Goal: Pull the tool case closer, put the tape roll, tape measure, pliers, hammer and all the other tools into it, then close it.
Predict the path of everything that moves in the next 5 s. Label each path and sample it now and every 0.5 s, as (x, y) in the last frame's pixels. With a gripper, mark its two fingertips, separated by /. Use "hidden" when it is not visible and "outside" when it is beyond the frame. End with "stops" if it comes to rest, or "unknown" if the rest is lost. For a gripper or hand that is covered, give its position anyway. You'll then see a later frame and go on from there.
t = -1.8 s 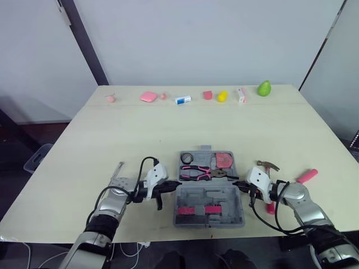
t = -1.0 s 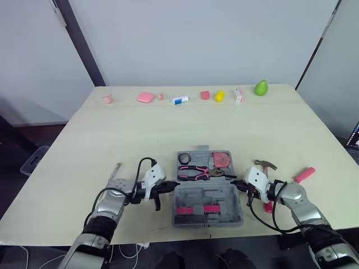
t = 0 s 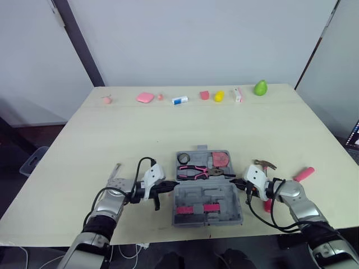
thin clear tester screwdriver: (110, 180) (110, 181) (109, 181) (110, 181) (111, 180) (112, 180) (113, 179) (121, 182) (135, 187) (148, 192) (149, 193)
pink-handled bit driver: (297, 180) (297, 180) (297, 180) (298, 181) (300, 182) (301, 182) stops
left gripper: (178, 183)/(179, 184) (175, 185)/(176, 187) (172, 188)/(173, 189) (153, 183)/(156, 186) (104, 189)/(119, 194) (88, 189)/(109, 195) (102, 178)/(122, 183) (116, 177)/(133, 181) (132, 182)/(143, 184) (148, 187)/(153, 187) (138, 191)/(156, 192)
right gripper: (229, 182)/(231, 180) (235, 184)/(236, 183) (240, 186)/(241, 185) (261, 187)/(262, 186) (300, 205)/(314, 201) (301, 208)/(319, 197) (272, 193)/(284, 173) (257, 189)/(264, 164) (249, 193)/(254, 165) (242, 197)/(243, 165) (241, 200)/(242, 168)

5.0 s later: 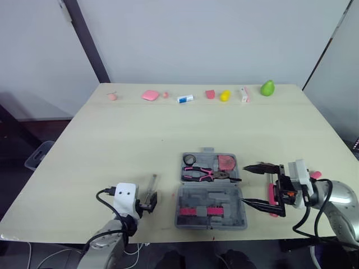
thin clear tester screwdriver: (149, 193) (149, 193) (150, 193) (151, 193) (152, 192) (153, 187) (149, 186) (145, 184) (155, 187) (164, 188) (165, 188)
left gripper: (138, 191)/(156, 192) (157, 170)/(160, 194) (146, 174)/(163, 183) (144, 184)/(159, 186) (151, 189)/(155, 191) (152, 182)/(156, 184) (149, 181)/(152, 183) (145, 179)/(149, 181) (153, 181)/(156, 183) (154, 184)/(167, 183) (156, 185)/(169, 185)
right gripper: (241, 200)/(242, 168) (238, 197)/(240, 166) stops

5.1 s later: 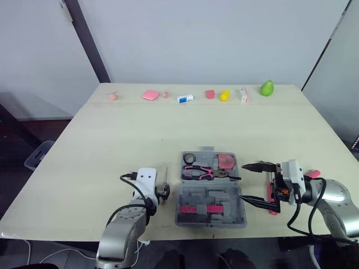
thin clear tester screwdriver: (165, 188) (156, 184) (148, 181) (171, 177) (190, 187) (199, 188) (204, 189) stops
left gripper: (157, 186)/(169, 185) (155, 182)/(159, 182) (148, 179)/(151, 179) (173, 175)/(176, 178) (190, 184)/(191, 189) (195, 186)/(196, 191) (202, 188)/(203, 192) (205, 186)/(205, 192) (206, 183)/(204, 195) (206, 176)/(205, 185) (211, 175)/(210, 178)
right gripper: (238, 196)/(241, 166) (239, 196)/(242, 166) (240, 195)/(242, 166) (240, 193)/(242, 164) (242, 191)/(246, 163) (242, 191)/(247, 163) (243, 190)/(248, 163) (245, 197)/(250, 170) stops

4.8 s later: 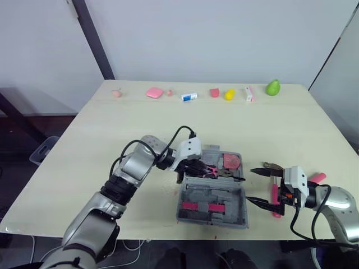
pink-handled hammer: (275, 189) (276, 189) (275, 189) (275, 188) (274, 188) (272, 187) (271, 187) (271, 187) (271, 187) (267, 191) (262, 194)
left gripper: (212, 170)/(210, 173) (210, 183)/(209, 185) (210, 189)/(209, 191) (194, 168)/(196, 173) (164, 161)/(171, 169) (133, 173)/(147, 184) (125, 166)/(141, 181) (164, 150)/(173, 174) (176, 150)/(182, 179) (178, 153)/(182, 184) (180, 156)/(182, 188)
right gripper: (245, 197)/(250, 170) (247, 198)/(252, 172) (248, 199)/(253, 172) (257, 194)/(267, 172) (278, 201)/(293, 185) (303, 219)/(322, 207) (303, 209)/(323, 197) (265, 174)/(284, 165) (256, 174)/(273, 168) (255, 178)/(266, 173) (253, 181)/(259, 179)

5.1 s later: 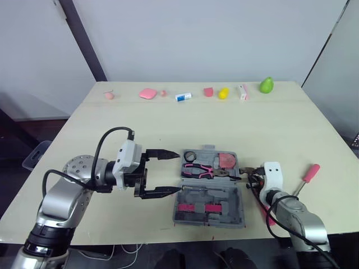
pink-handled hammer: (261, 194) (263, 196) (263, 198) (263, 198) (264, 198) (264, 198) (260, 195) (257, 191) (264, 177) (264, 174) (261, 179)
left gripper: (181, 156)/(182, 188) (181, 154)/(183, 187) (181, 155)/(183, 187) (179, 156)/(180, 188) (163, 160)/(159, 191) (159, 168)/(156, 201) (160, 171)/(157, 206) (163, 169)/(160, 203) (168, 166)/(165, 201) (172, 166)/(169, 200) (174, 165)/(171, 199)
right gripper: (252, 182)/(257, 179) (256, 182)/(263, 179) (259, 182)/(272, 178) (265, 181)/(287, 173) (261, 186)/(256, 160) (270, 193)/(251, 172) (261, 180)/(255, 177) (264, 180)/(259, 178) (270, 179)/(269, 176) (267, 187)/(270, 184) (259, 185)/(268, 182)

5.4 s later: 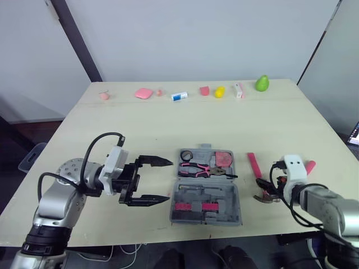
pink-handled hammer: (260, 179) (259, 178) (263, 178) (262, 172) (230, 185) (212, 193) (208, 195) stops
left gripper: (173, 164)/(170, 198) (174, 162)/(170, 195) (174, 160)/(171, 194) (172, 160)/(169, 193) (160, 167)/(156, 200) (157, 173)/(152, 205) (157, 175)/(151, 207) (157, 176)/(151, 208) (158, 176)/(153, 208) (160, 176)/(154, 208) (160, 177)/(156, 208)
right gripper: (256, 180)/(277, 175) (258, 182)/(268, 179) (263, 183)/(267, 180) (262, 177)/(266, 173) (236, 187)/(237, 183) (219, 195)/(219, 191) (214, 197)/(215, 193) (211, 199)/(212, 194) (205, 198)/(206, 194) (201, 193)/(202, 191) (208, 184)/(209, 182)

